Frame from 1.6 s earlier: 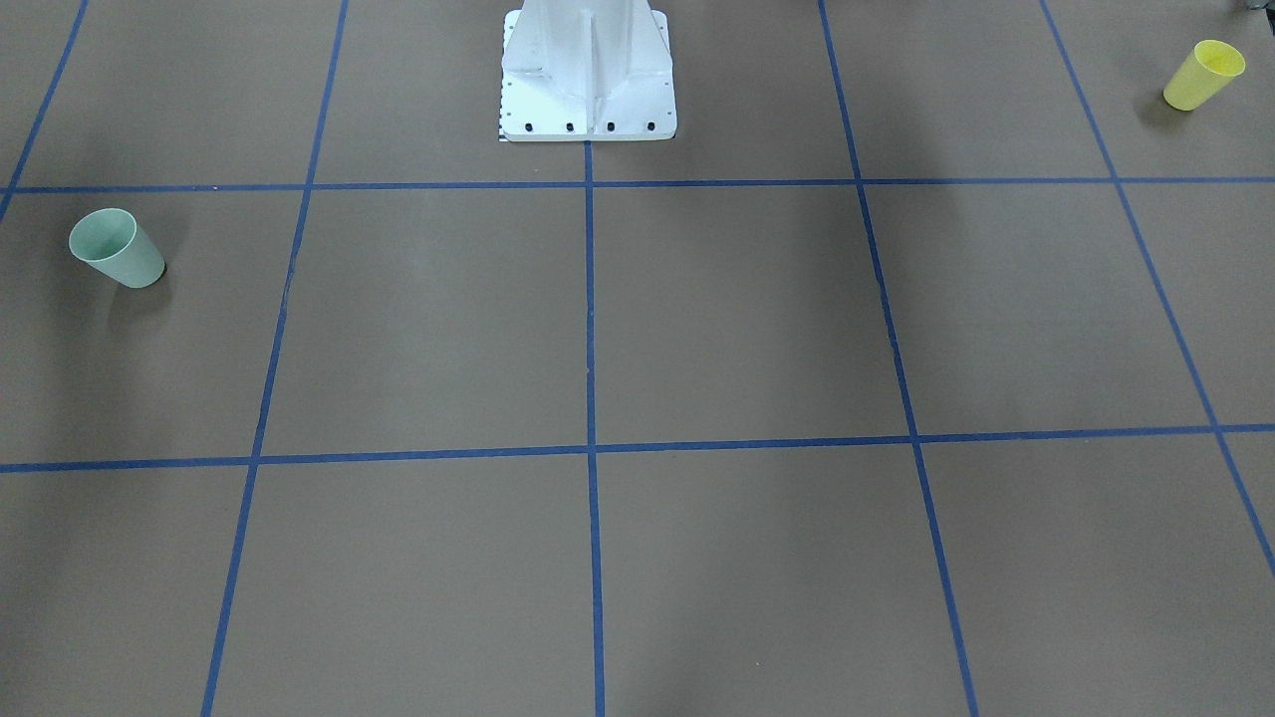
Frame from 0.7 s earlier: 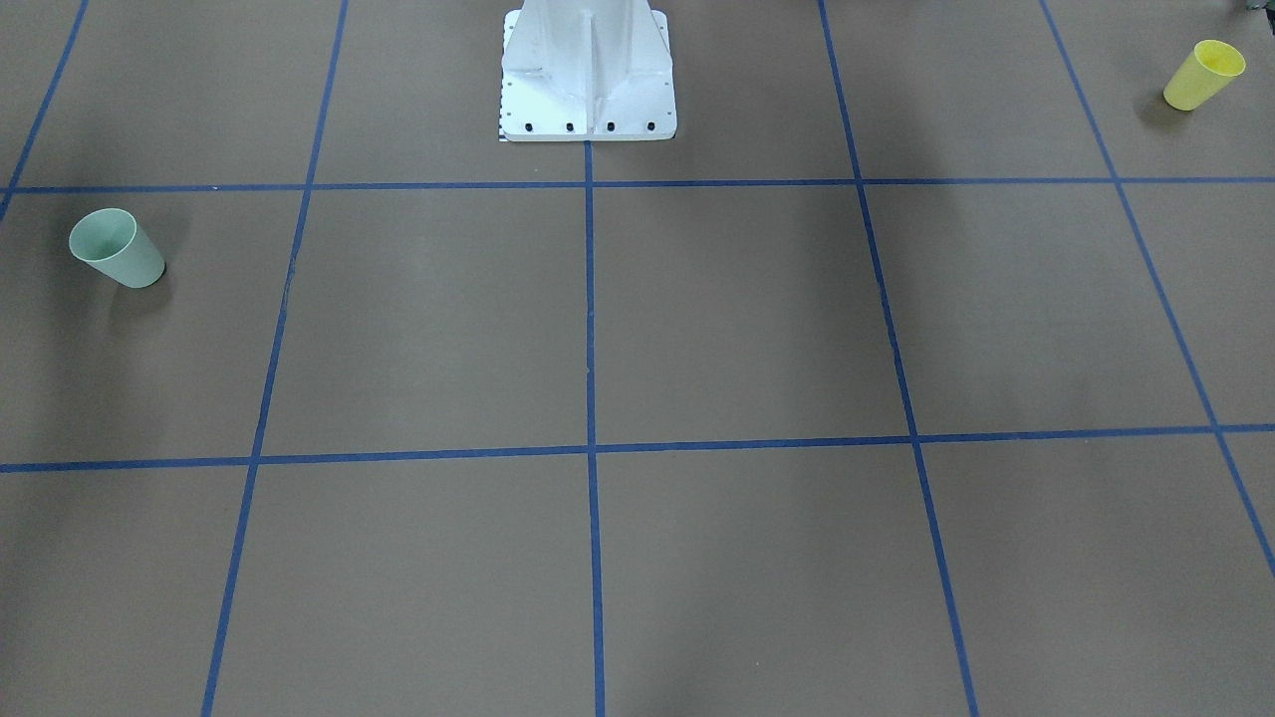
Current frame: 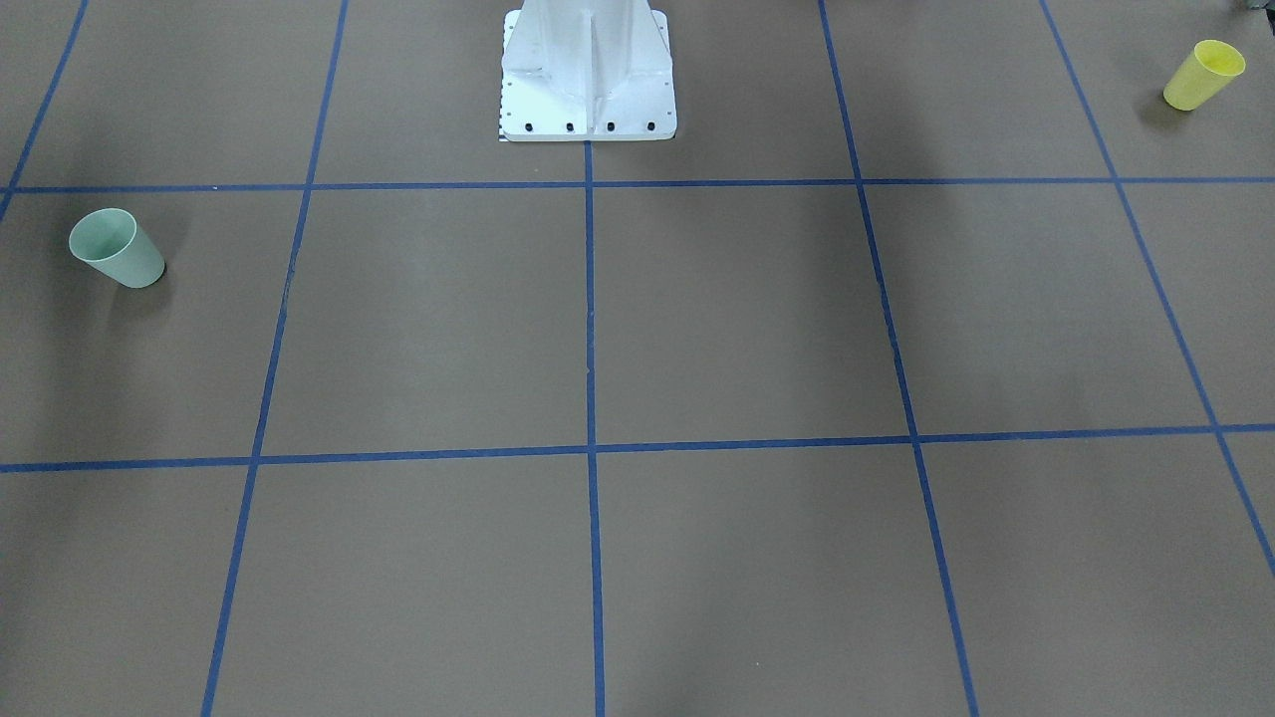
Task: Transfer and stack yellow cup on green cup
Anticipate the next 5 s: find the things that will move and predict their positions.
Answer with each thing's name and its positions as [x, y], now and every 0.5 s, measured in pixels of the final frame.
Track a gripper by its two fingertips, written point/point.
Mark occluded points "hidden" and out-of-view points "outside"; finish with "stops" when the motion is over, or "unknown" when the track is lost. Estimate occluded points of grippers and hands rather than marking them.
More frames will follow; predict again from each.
robot's left gripper: outside outside outside/[1266, 163] outside/[1260, 177] outside/[1247, 207] [1189, 202]/[1161, 249] [1164, 182]/[1158, 238] [1187, 128]/[1205, 184] [1218, 80]/[1253, 128] [1169, 52]/[1205, 96] [1167, 62]/[1203, 104]

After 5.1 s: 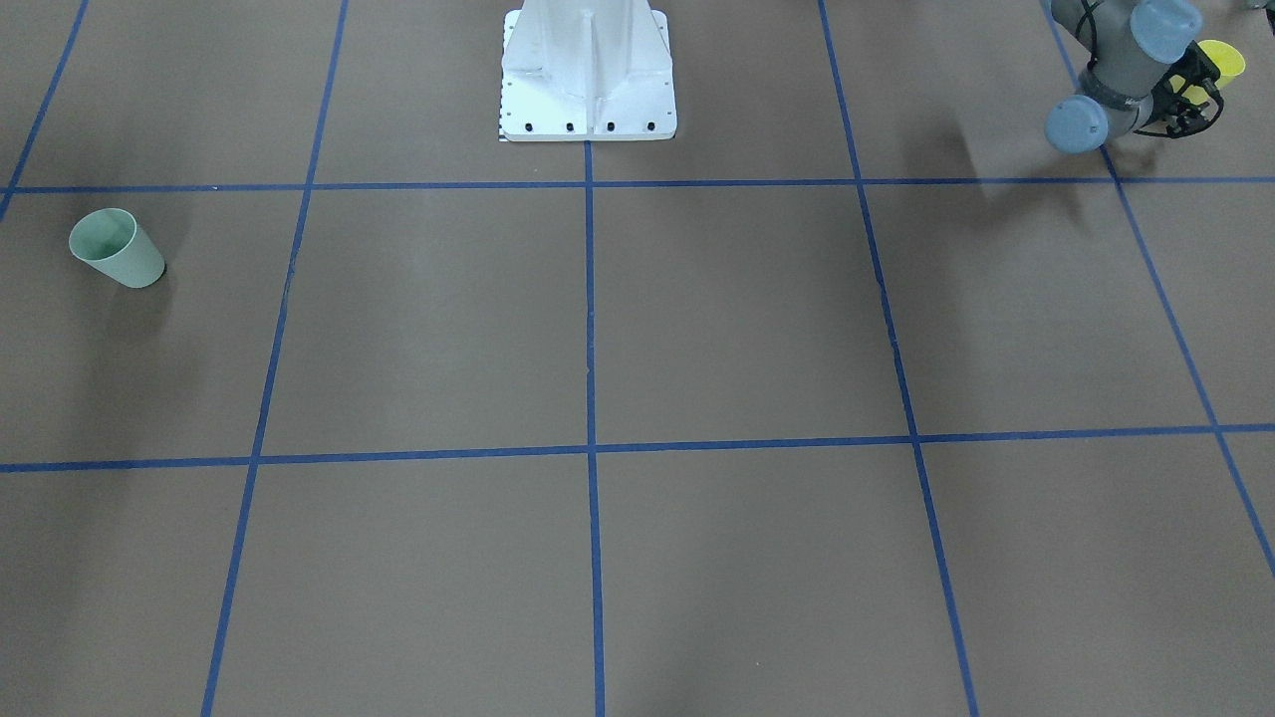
robot's left gripper: [1168, 63]/[1203, 105] [1172, 67]/[1207, 108] [1169, 63]/[1204, 102] [1170, 60]/[1204, 99] [1182, 58]/[1214, 96] [1230, 44]/[1255, 73] outside outside outside outside outside

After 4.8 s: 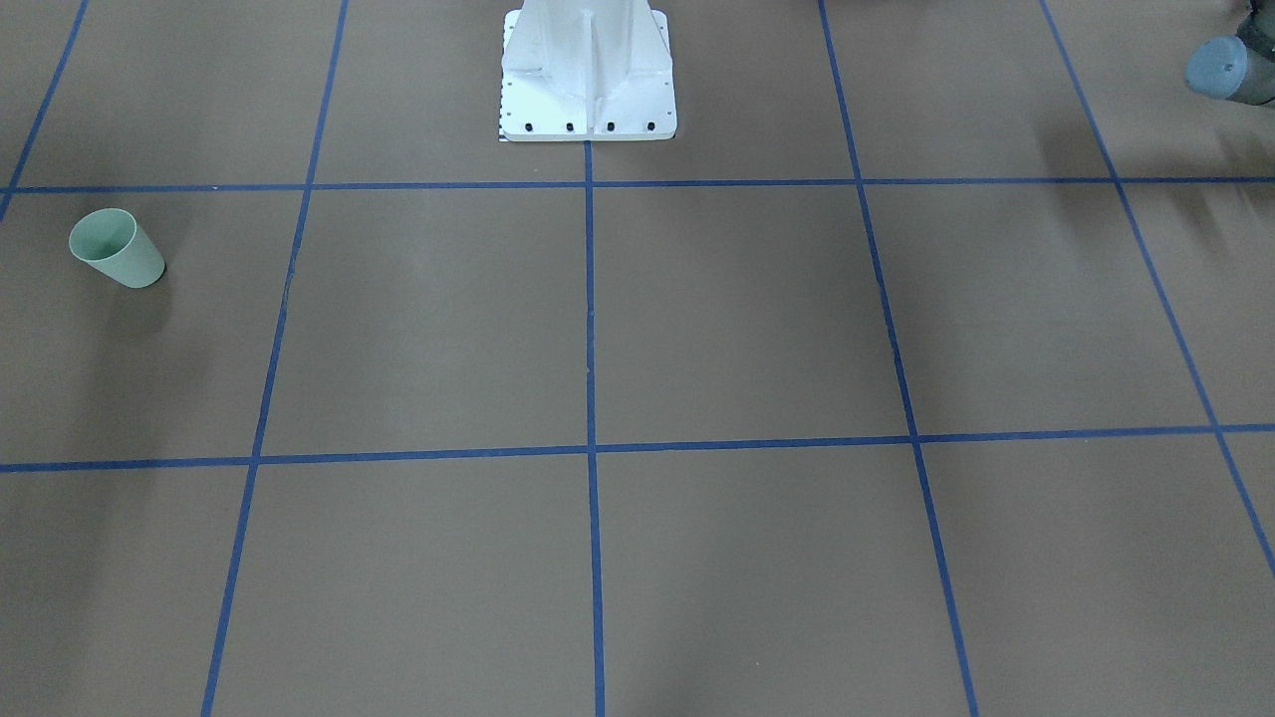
yellow cup: hidden hidden hidden [1257, 251] [1220, 308] [1025, 358] [789, 400] [716, 368] [643, 335] [610, 314] [588, 295]
robot's left gripper: outside outside outside [1268, 273]/[1247, 307] [1200, 350]/[1163, 382] [991, 451]/[936, 460] [797, 442]/[739, 429] [663, 395]/[620, 362] [643, 384]/[608, 348] [606, 358]/[575, 319] [585, 336]/[553, 300]
robot's right gripper: outside outside outside outside outside outside [70, 314]/outside [221, 307]/[134, 346] [376, 279]/[300, 312] [474, 282]/[402, 306] [511, 280]/[439, 303]

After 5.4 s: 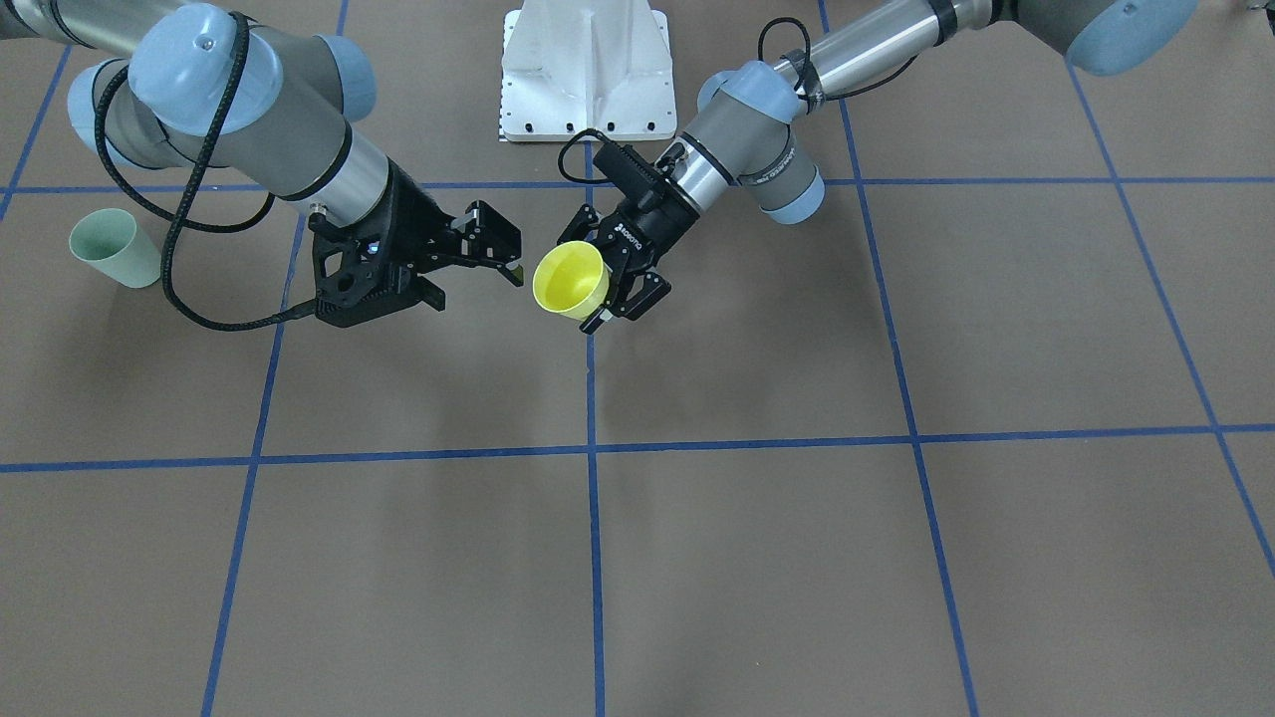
yellow cup: [572, 281] [560, 276] [549, 270] [544, 262] [540, 253] [513, 247] [383, 261] [253, 274] [155, 239] [80, 209] [73, 208]
robot's left gripper: [574, 328]/[543, 293] [560, 326]/[528, 290] [556, 323]/[524, 287] [550, 316]/[518, 280] [545, 304]/[512, 269] [547, 290]/[500, 241] [546, 283]/[498, 232] [567, 296]/[513, 247] [611, 322]/[549, 277] [621, 328]/[558, 284] [622, 328]/[560, 284]
robot's right gripper: [527, 281]/[456, 302] [538, 270]/[471, 290] [534, 272]/[484, 286] [534, 268]/[497, 280] [525, 266]/[511, 270] [503, 263]/[499, 264] [426, 259]/[423, 260] [223, 274]/[220, 274] [82, 224]/[80, 223] [39, 193]/[36, 192] [28, 193]/[25, 192]

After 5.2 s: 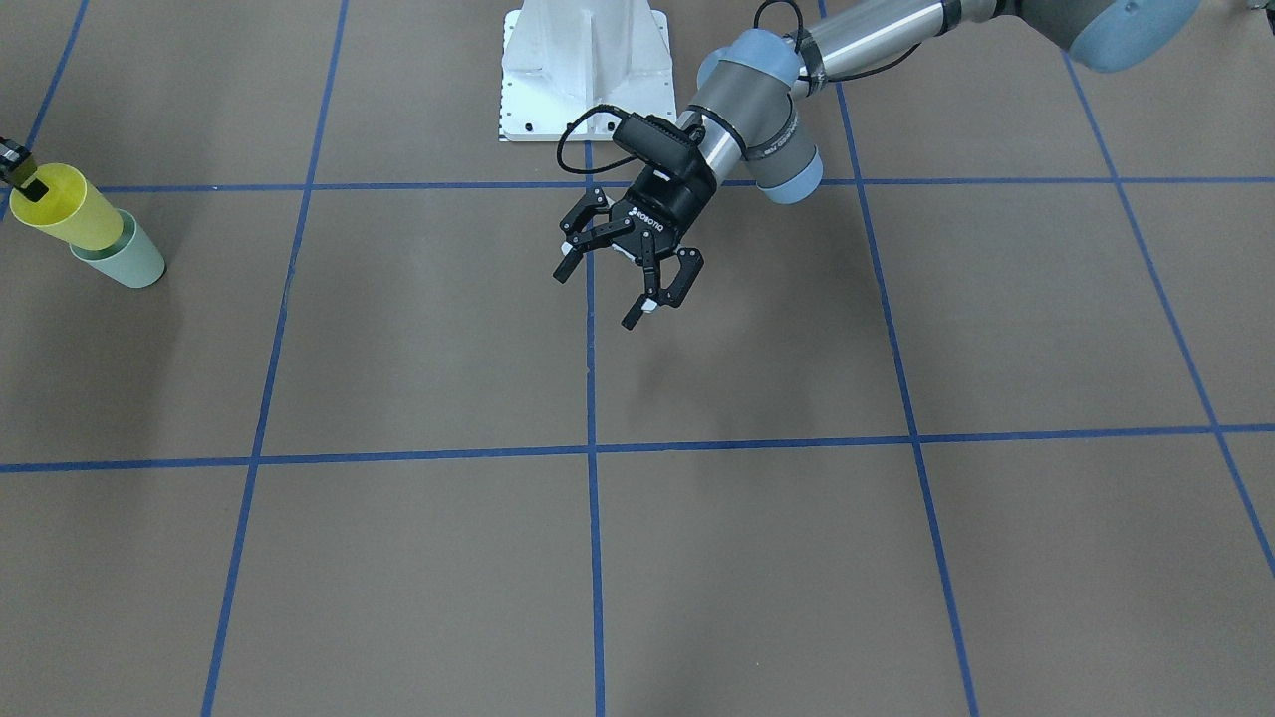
yellow cup: [70, 207] [81, 217] [93, 226] [104, 236] stops
robot's left gripper: [622, 328]/[560, 284] [623, 328]/[560, 284] [622, 327]/[560, 284] [622, 327]/[560, 283] [655, 343]/[589, 303] [904, 482]/[816, 460] [1168, 523]/[1072, 516] outside/[1242, 457] outside outside outside
robot's right gripper: [30, 193]/[27, 192] [37, 194]/[35, 193] [36, 197]/[34, 196] [42, 203]/[37, 201] [66, 224]/[14, 202] [35, 267]/outside outside outside outside outside outside

